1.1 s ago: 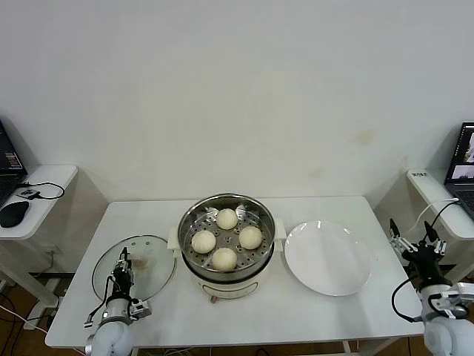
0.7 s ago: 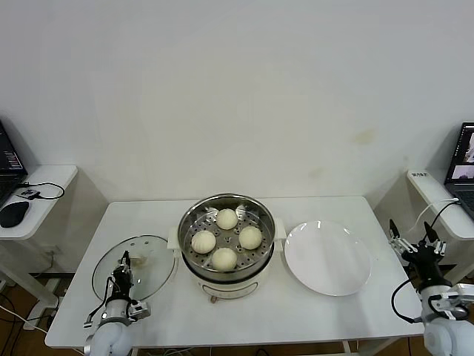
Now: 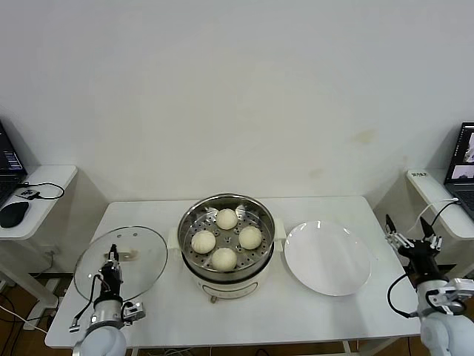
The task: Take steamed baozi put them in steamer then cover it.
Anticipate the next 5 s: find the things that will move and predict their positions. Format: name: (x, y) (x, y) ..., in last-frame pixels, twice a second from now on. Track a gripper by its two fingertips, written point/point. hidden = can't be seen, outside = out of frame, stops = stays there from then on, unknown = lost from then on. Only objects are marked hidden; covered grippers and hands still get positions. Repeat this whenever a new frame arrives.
glass lid with cream handle: (121, 266) (119, 246) (127, 230) (172, 228) (206, 229) (224, 231) stops
robot's left gripper: (117, 245)/(118, 246) (98, 227)/(98, 228) (114, 206)/(115, 208) (161, 203)/(162, 204) (198, 204)/(199, 206) (220, 205)/(220, 206) (225, 207)/(225, 208) (224, 208)/(225, 209) (225, 208)/(225, 210) (226, 207)/(228, 221) (207, 205)/(213, 227)
robot's right gripper: (424, 219)/(392, 215) (419, 221)/(387, 217) (415, 227)/(384, 223) (414, 231)/(382, 227) (414, 232)/(383, 228) stops

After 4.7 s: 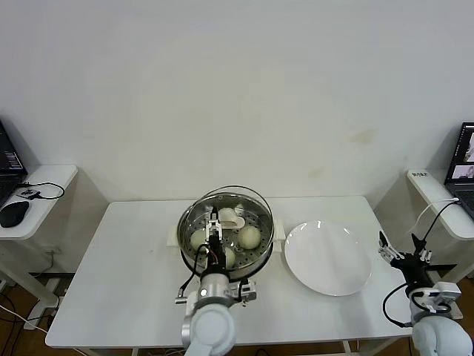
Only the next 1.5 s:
robot's left gripper: (219, 207)/(223, 225) (200, 204)/(208, 226) (162, 193)/(181, 214) (112, 214)/(149, 225)
robot's right gripper: (415, 235)/(384, 231) (411, 235)/(381, 231) (396, 240)/(366, 237) (386, 257)/(355, 254)

